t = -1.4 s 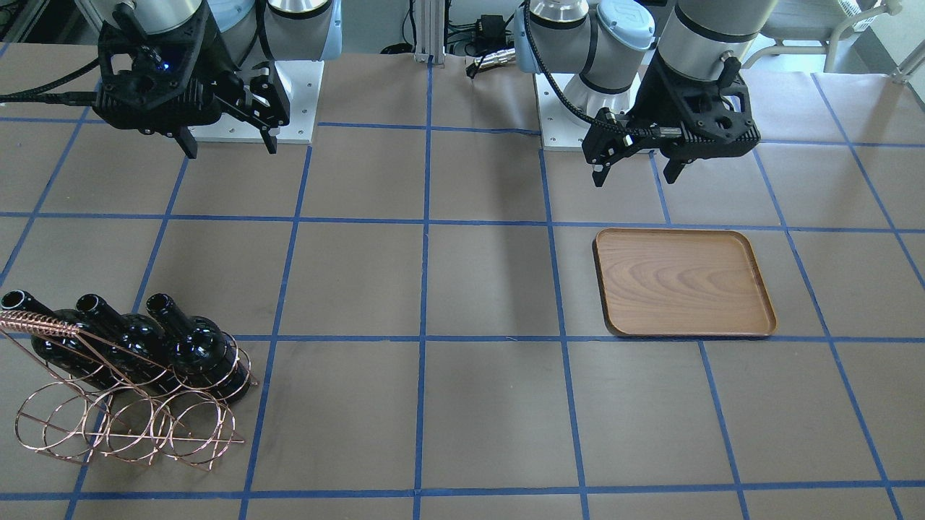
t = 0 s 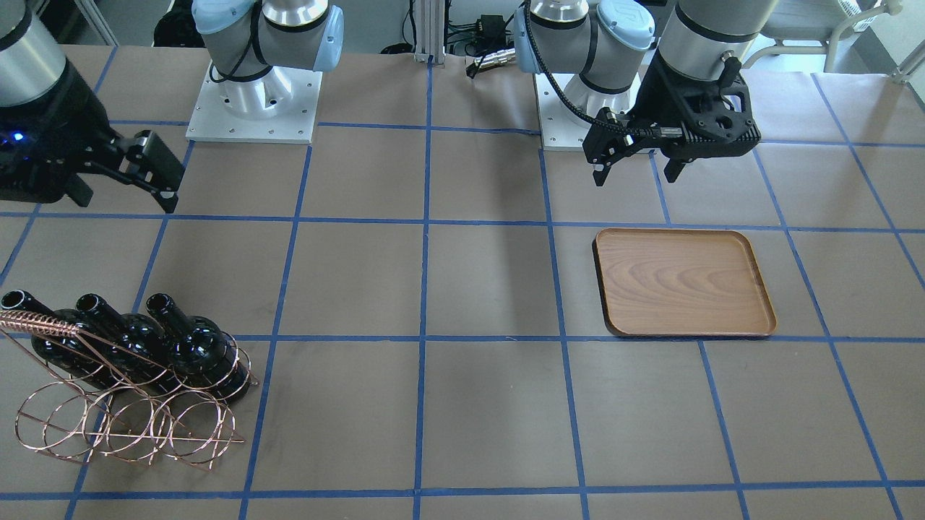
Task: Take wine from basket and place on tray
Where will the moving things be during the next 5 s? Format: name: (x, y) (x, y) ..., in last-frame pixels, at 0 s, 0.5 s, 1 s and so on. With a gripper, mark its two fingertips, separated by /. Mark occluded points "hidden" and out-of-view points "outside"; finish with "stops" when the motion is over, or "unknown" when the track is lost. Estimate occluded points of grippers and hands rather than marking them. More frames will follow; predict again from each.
robot's right gripper: (167, 203)/(87, 196) (131, 260)/(50, 255) (134, 297)/(54, 297) (128, 302)/(45, 305) (122, 304)/(49, 308) (116, 306)/(46, 308) (122, 307)/(63, 305) (121, 309)/(71, 308) (118, 315)/(71, 315) (113, 318)/(81, 317) (112, 318)/(86, 318)

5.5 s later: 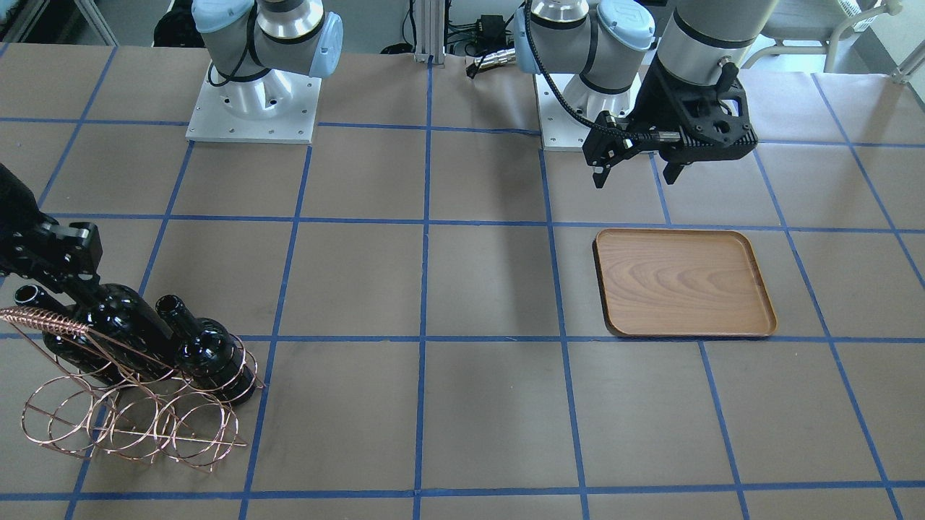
dark wine bottle: (123, 321) (181, 251) (242, 185) (357, 213) (435, 239) (447, 259) (452, 273) (448, 278) stops
robot's left gripper: (664, 180)/(599, 184) (665, 178)/(600, 182) (666, 178)/(601, 183) (675, 178)/(609, 182) (691, 177)/(626, 182) (693, 178)/(628, 183) (692, 178)/(627, 183) (692, 179)/(627, 183) (706, 179)/(641, 187) (707, 181)/(642, 190) (703, 187)/(637, 195)
robot's right gripper: (87, 284)/(58, 284) (68, 155)/(35, 154) (226, 122)/(198, 118) (395, 161)/(372, 155) (447, 196)/(426, 191) (456, 217)/(436, 212) (463, 232)/(442, 226) (455, 236)/(434, 229) (456, 240)/(433, 233) (474, 246)/(424, 233) (407, 233)/(336, 223)

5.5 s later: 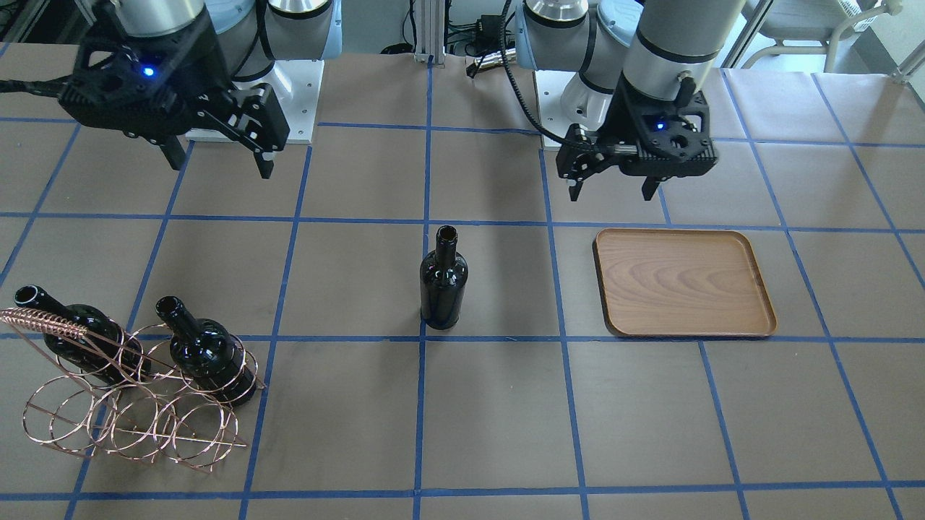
dark wine bottle: (444, 283) (444, 283) (444, 283) (444, 283) (444, 283) (444, 283) (444, 283) (447, 282) (458, 279) (469, 277) (553, 275)
robot's left gripper: (644, 196)/(577, 197) (547, 213)/(480, 204) (509, 240)/(443, 227) (485, 266)/(427, 253) (478, 268)/(429, 257) (474, 268)/(431, 258) (466, 268)/(430, 259) (455, 265)/(434, 260) (456, 264)/(435, 258) (475, 253)/(453, 248) (563, 254)/(539, 250)
robot's right gripper: (265, 175)/(184, 166) (242, 159)/(160, 149) (250, 169)/(170, 161) stops

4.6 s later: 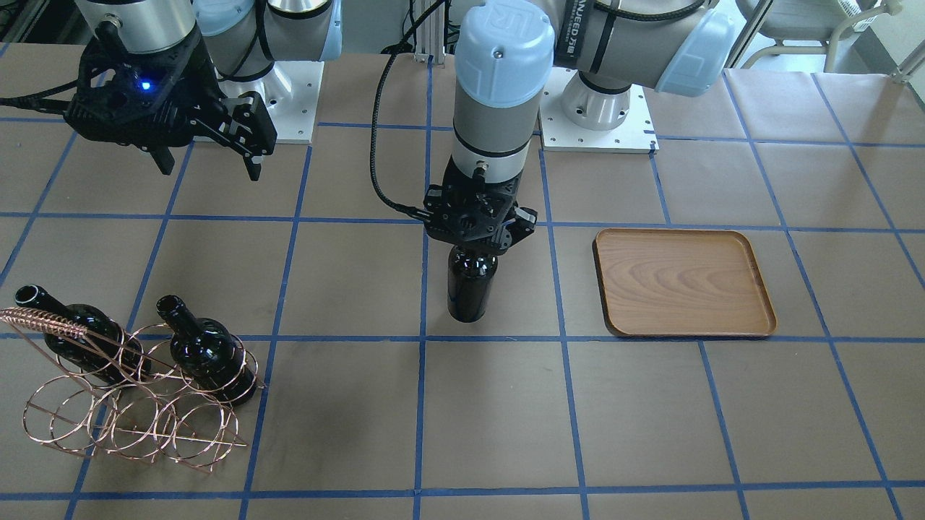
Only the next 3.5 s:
dark wine bottle: (471, 276) (578, 274) (659, 272) (685, 268) (712, 264) stops
robot's left gripper: (486, 253)/(465, 248) (595, 254)/(572, 250) (718, 243)/(694, 241) (762, 235)/(740, 233) (766, 242)/(746, 240) (768, 239)/(744, 237) (801, 224)/(741, 221) (739, 207)/(671, 208)

